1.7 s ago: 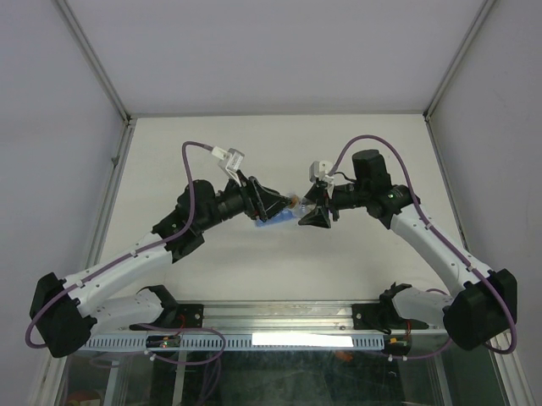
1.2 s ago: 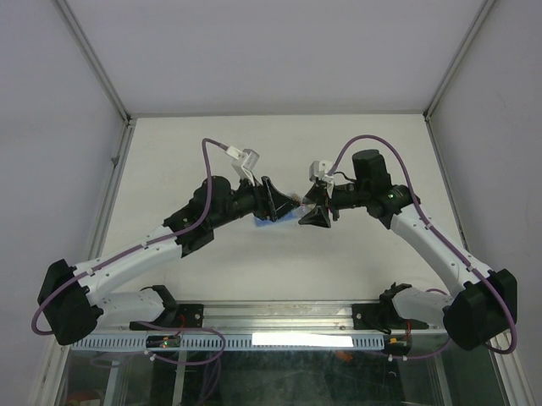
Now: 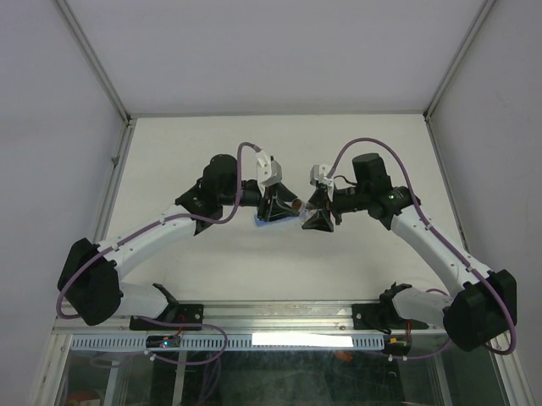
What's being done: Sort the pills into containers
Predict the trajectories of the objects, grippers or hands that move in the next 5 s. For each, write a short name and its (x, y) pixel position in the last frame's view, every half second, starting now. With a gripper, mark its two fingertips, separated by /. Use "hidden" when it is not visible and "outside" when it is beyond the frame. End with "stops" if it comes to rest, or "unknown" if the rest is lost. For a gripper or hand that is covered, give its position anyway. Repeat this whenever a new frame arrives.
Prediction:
robot's left gripper: (299, 203)/(300, 214) (303, 192)/(301, 224) (275, 187)/(285, 217) (278, 190)/(295, 200) (287, 193)/(304, 200) (296, 200)/(304, 204) (298, 203)/(300, 215) (285, 189)/(292, 221) (284, 197)/(300, 210) (289, 195)/(304, 202) (298, 200)/(305, 206)

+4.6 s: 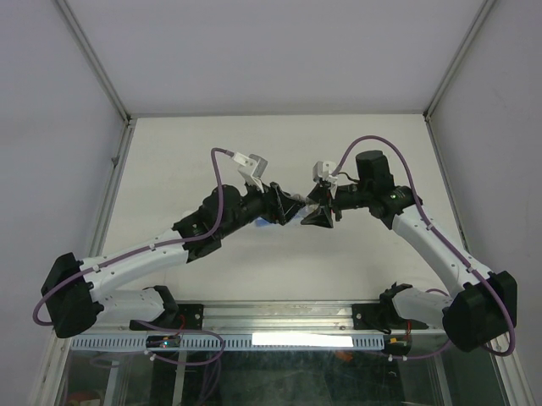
robot's left gripper: (291, 195)/(305, 202) (298, 200)/(305, 207) (289, 199)/(296, 230) (270, 199)/(282, 217) (291, 193)/(301, 198) (297, 194)/(300, 196) (295, 193)/(304, 198) (278, 190)/(299, 201) (288, 196)/(304, 206) (299, 202)/(305, 208) (298, 198)/(305, 219)

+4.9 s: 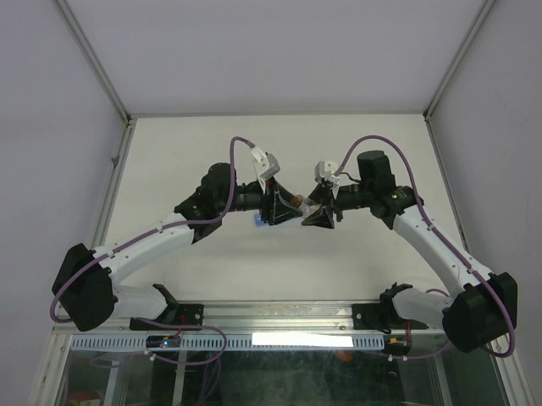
robot's left gripper: (299, 201)/(304, 214) (279, 196)/(292, 220) (279, 189)/(294, 200) (290, 193)/(304, 201) (298, 200)/(306, 209) (303, 196)/(303, 222) (276, 195)/(288, 222) (284, 188)/(301, 199) (292, 195)/(306, 202) (297, 198)/(305, 203) (293, 202)/(306, 210)

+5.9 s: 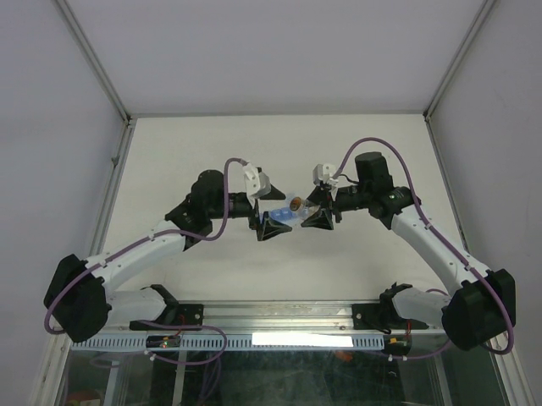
robot's left gripper: (286, 197)/(292, 227) (268, 195)/(282, 209) (285, 193)/(302, 202) (295, 200)/(304, 206) (299, 204)/(304, 217) (272, 198)/(285, 230) (282, 203)/(299, 213) (289, 204)/(302, 210) (297, 207)/(301, 216) (271, 194)/(287, 220) (280, 199)/(299, 209)

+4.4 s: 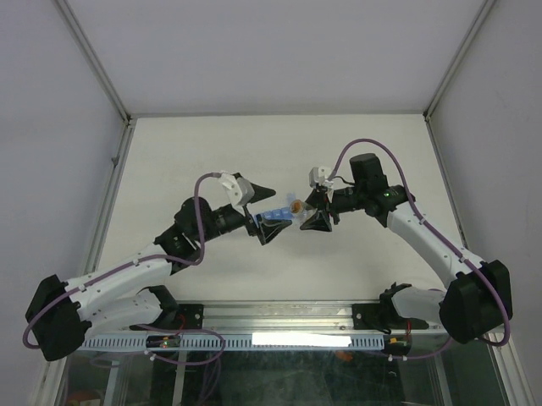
robot's left gripper: (276, 192)/(292, 220) (276, 201)/(295, 211) (287, 200)/(303, 206) (299, 205)/(304, 209) (281, 197)/(300, 225) (290, 199)/(310, 209) (294, 204)/(307, 210) (289, 198)/(307, 228) (283, 196)/(304, 218) (293, 196)/(312, 210) (303, 203)/(310, 210)

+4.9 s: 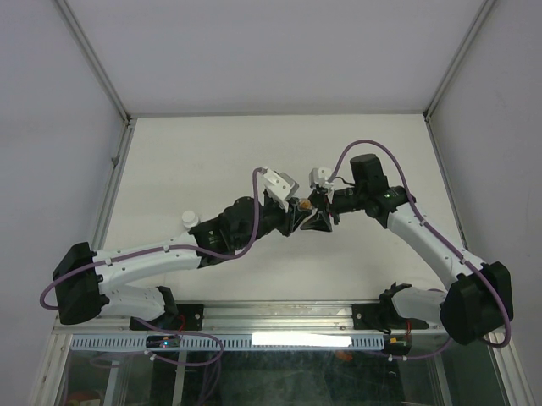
clear pill bottle with orange-topped cap: (306, 211) (302, 215) (259, 197) (212, 172) (200, 161) stops
robot's left gripper: (304, 204)/(309, 209) (296, 204)/(304, 212) (247, 184)/(257, 188) (198, 161)/(208, 158) (183, 155)/(202, 147) (187, 155)/(213, 145) (246, 163)/(264, 176) (263, 193)/(276, 215) (273, 207)/(286, 232) (268, 206)/(282, 229) (270, 210)/(281, 225)
robot's right gripper: (300, 226)/(299, 210) (300, 232)/(300, 203) (303, 226)/(304, 197) (303, 225)/(304, 196) (304, 224)/(305, 194) (304, 222)/(306, 193) (318, 205)/(325, 179) (320, 201)/(326, 179) (314, 202)/(320, 183) (309, 193)/(316, 180) (305, 191)/(312, 180)

